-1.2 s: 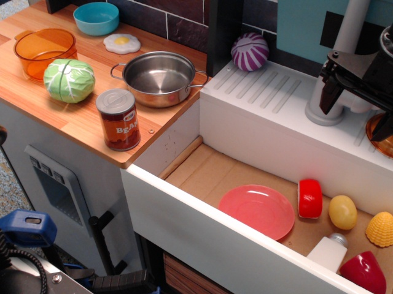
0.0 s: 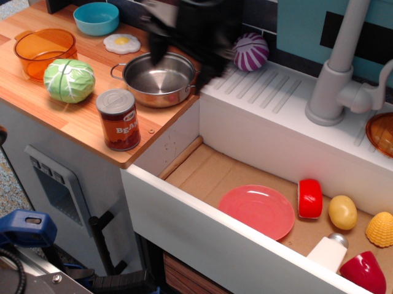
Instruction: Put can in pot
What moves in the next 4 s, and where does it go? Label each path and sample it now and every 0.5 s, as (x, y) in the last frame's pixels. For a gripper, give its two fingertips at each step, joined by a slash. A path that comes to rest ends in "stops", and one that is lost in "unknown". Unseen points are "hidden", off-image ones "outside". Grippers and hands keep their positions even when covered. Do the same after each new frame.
can of beans: (119, 120) (119, 120) (119, 120) (117, 120) (127, 89) (140, 51) (153, 35) (166, 53) (174, 63)
black robot gripper: (154, 66)/(196, 94) (117, 71)/(157, 98) (93, 82)/(131, 108) (89, 98)/(125, 122) (101, 73)/(133, 96) (117, 38)/(146, 60) (128, 20)/(155, 42) (133, 26)/(159, 50) (136, 29)/(161, 55)

